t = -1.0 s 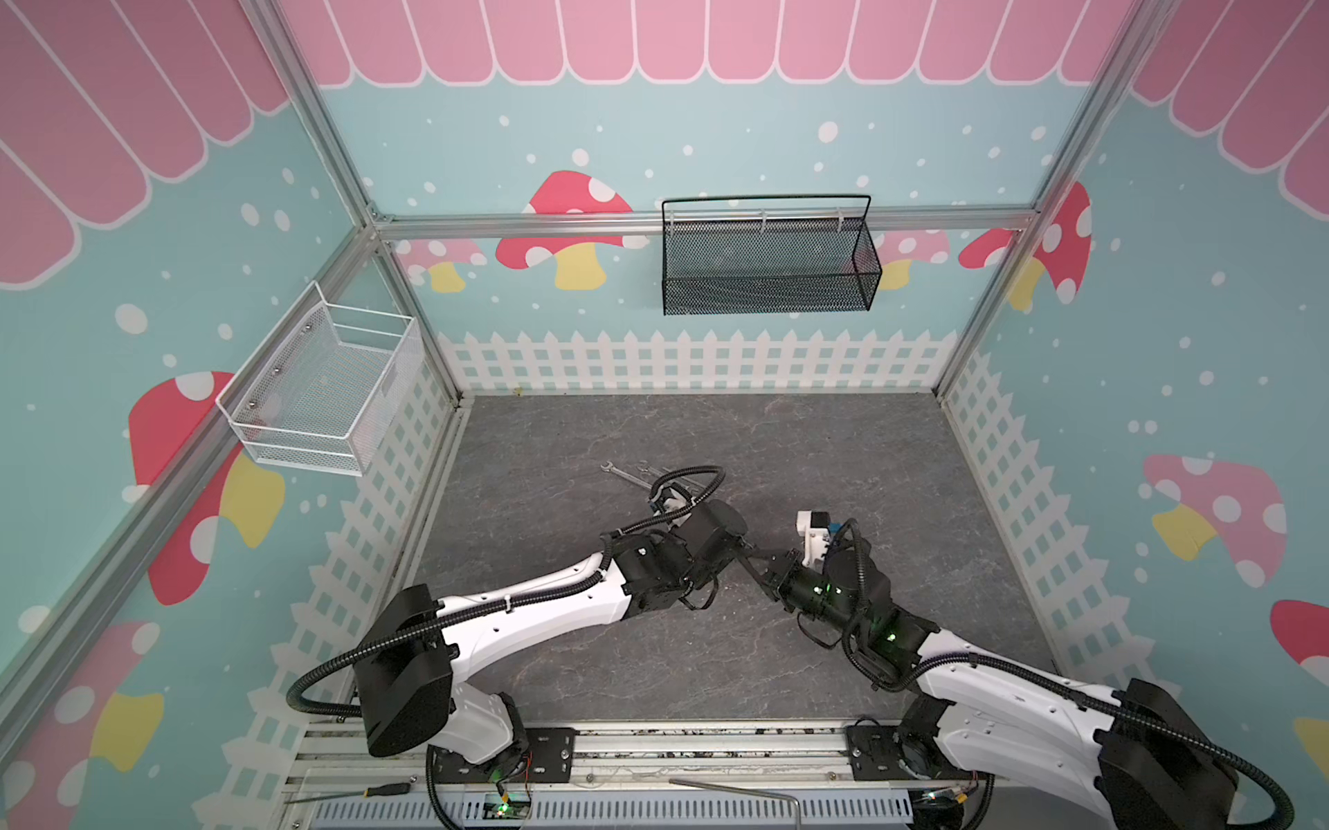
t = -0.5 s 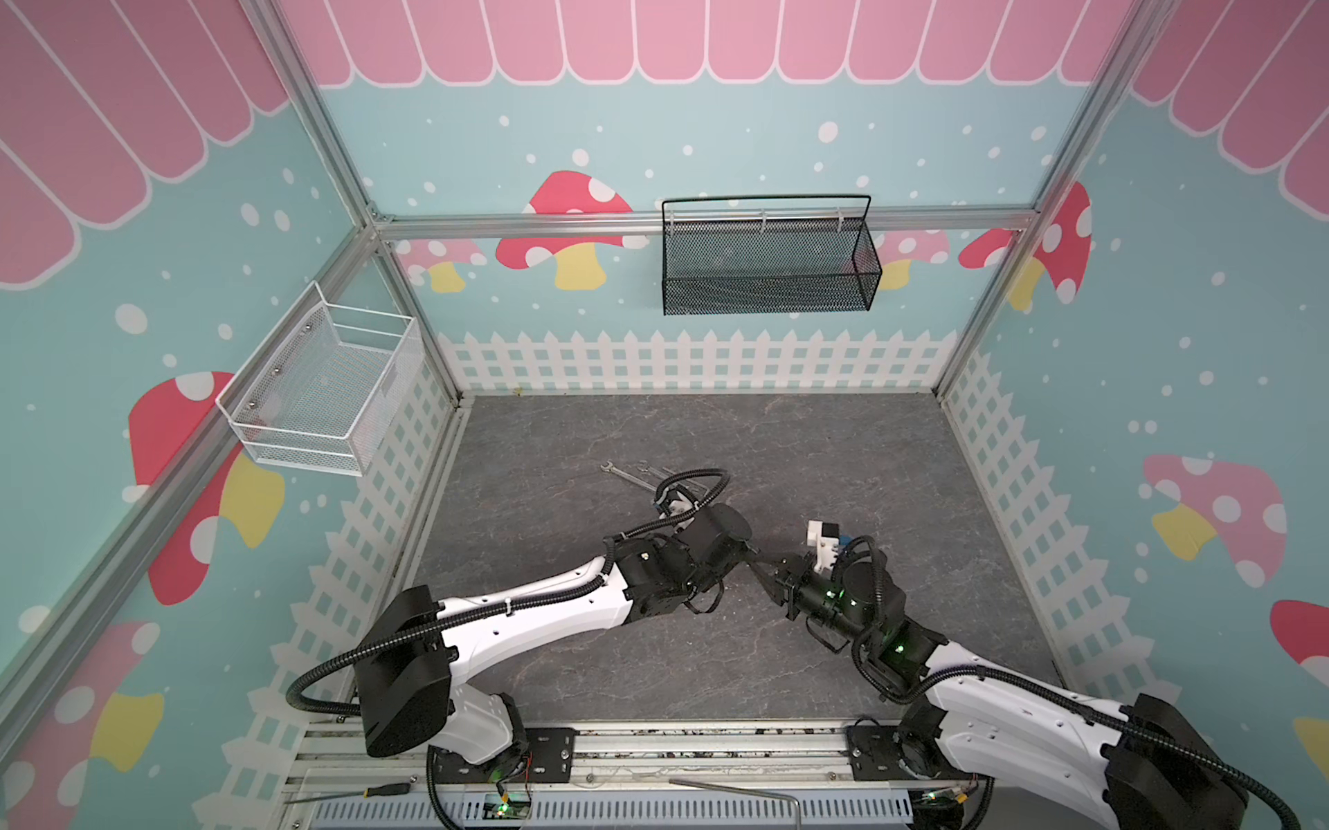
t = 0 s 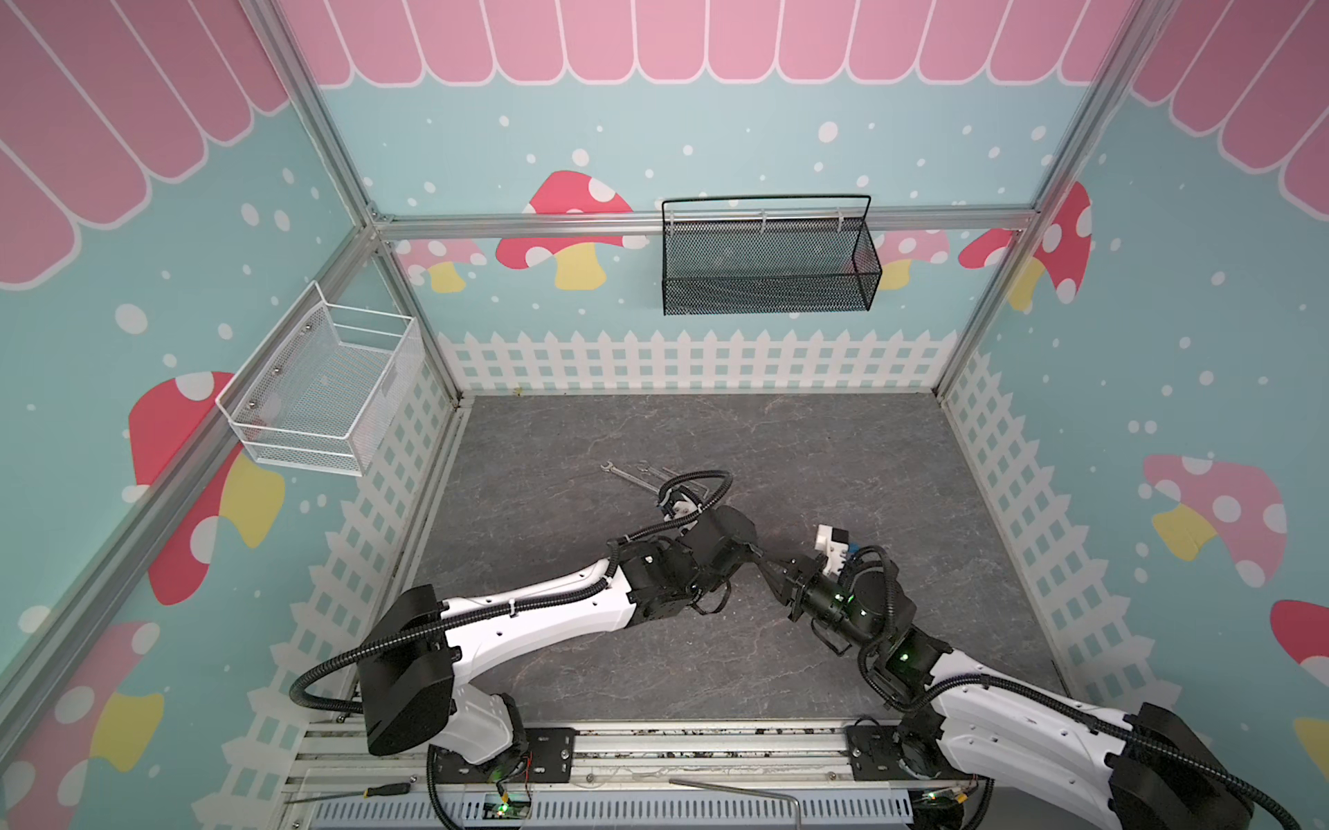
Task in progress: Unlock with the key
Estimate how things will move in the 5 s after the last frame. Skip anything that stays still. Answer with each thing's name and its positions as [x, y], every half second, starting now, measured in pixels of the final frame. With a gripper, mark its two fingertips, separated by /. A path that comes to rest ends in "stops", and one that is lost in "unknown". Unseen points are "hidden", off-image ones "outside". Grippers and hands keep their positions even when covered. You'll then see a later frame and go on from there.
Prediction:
blue padlock: hidden hidden hidden [691, 550] [705, 550] [715, 552] [716, 551] [713, 547] [716, 537] hidden hidden
robot's left gripper: [741, 540]/[752, 529] [731, 540]/[743, 529] [681, 541]/[696, 535] [686, 557]/[702, 564] [705, 547]/[719, 558] [712, 548]/[726, 559] [712, 548]/[726, 559] [704, 543]/[719, 553] [710, 531]/[726, 538] [726, 580]/[742, 582] [726, 594]/[742, 595]
robot's right gripper: [753, 552]/[753, 552] [749, 543]/[748, 551] [759, 538]/[770, 552] [738, 521]/[773, 518] [718, 522]/[755, 509] [718, 516]/[758, 500] [725, 514]/[769, 496] [735, 528]/[779, 509] [780, 511]/[831, 503] [804, 527]/[851, 535] [815, 521]/[858, 535]

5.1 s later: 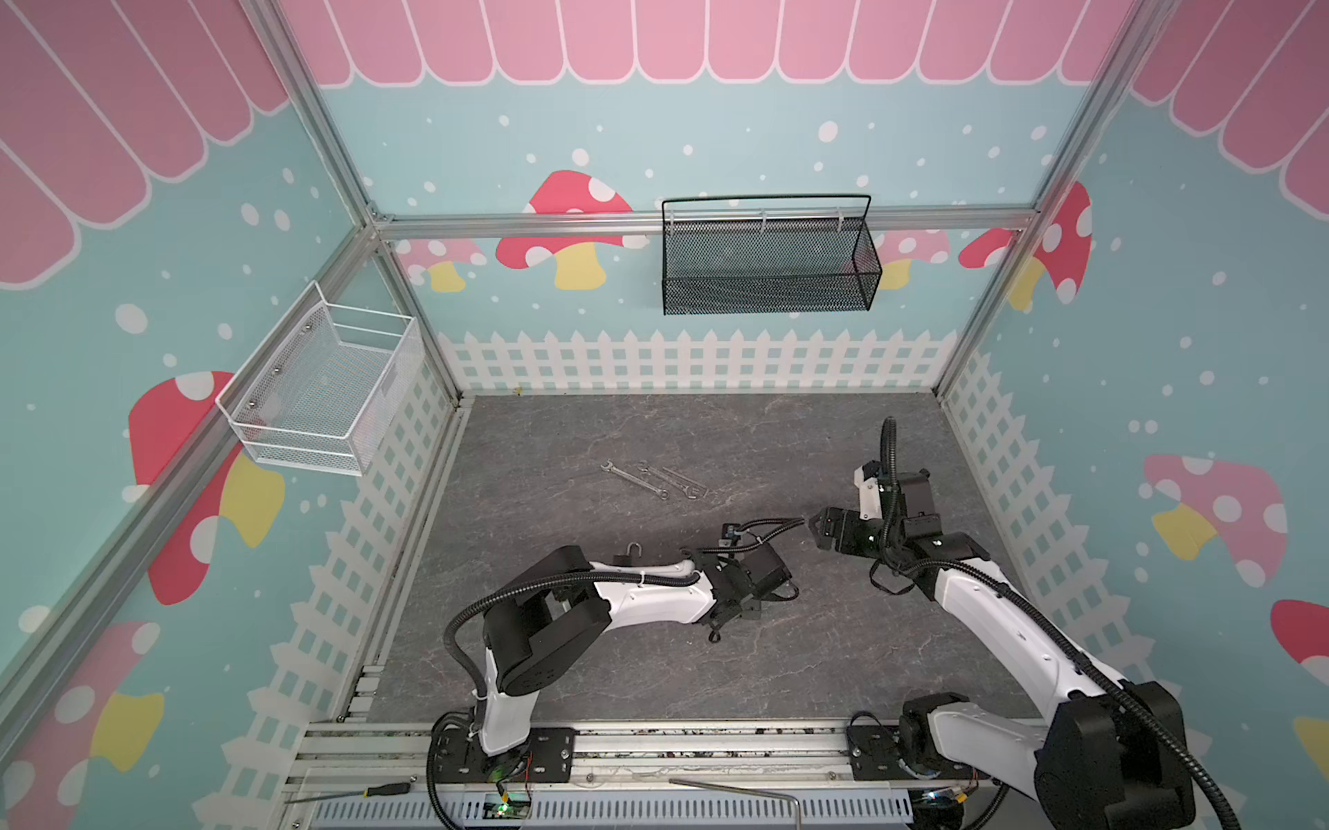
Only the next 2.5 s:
robot's left gripper: [727, 593]/[743, 594] [721, 593]/[747, 594] [625, 499]/[678, 486] [479, 519]/[531, 501] [506, 498]/[555, 490] [506, 494]/[556, 486]
robot's right gripper: [815, 520]/[857, 534] [816, 517]/[858, 531] [866, 487]/[913, 512] [909, 502]/[957, 529] [860, 506]/[911, 508] [859, 498]/[910, 498]

